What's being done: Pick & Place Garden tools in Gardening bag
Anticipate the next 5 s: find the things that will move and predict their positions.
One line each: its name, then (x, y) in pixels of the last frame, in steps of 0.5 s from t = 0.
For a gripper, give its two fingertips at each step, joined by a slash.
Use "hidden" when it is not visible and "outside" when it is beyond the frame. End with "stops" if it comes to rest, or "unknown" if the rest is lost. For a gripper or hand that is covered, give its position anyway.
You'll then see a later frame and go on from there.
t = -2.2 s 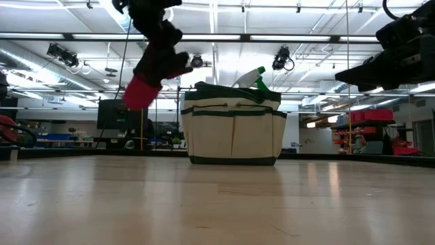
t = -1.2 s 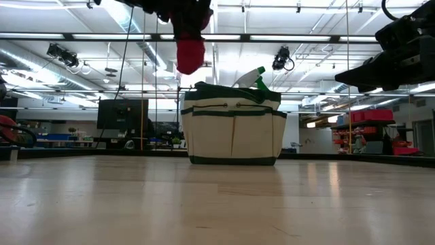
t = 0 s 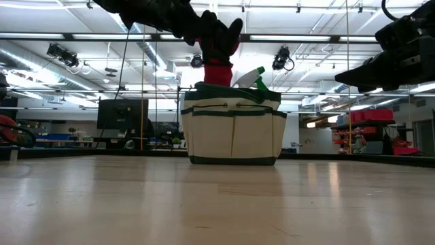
black and red gloves: (218, 54) (214, 66) (213, 71) (215, 73) (219, 76) stops
robot's left gripper: (218, 31)/(218, 30) (212, 51)/(212, 51) (213, 51)/(213, 50) (213, 56)/(212, 52) (214, 55)/(214, 50) (215, 32)/(216, 25) (211, 36)/(212, 30) (209, 41)/(209, 33) (202, 22)/(203, 17) (204, 17)/(204, 17) (204, 17)/(204, 17)

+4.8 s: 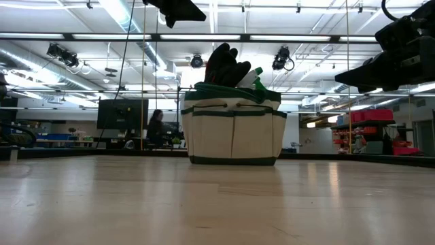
robot's left gripper: (204, 17)/(204, 17) (204, 14)/(204, 14) (176, 22)/(176, 22) (138, 28)/(138, 28) (113, 30)/(113, 29) (106, 45)/(106, 45) (100, 49)/(100, 49) (101, 54)/(98, 53) (102, 51)/(99, 50) stops

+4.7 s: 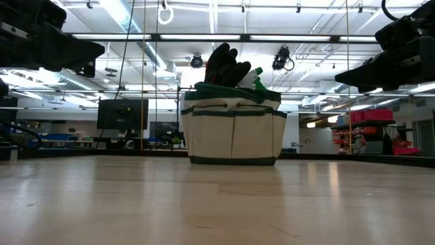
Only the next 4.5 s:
robot's right gripper: (336, 78)/(336, 79) (338, 67)/(338, 67) (349, 58)/(348, 58) stops

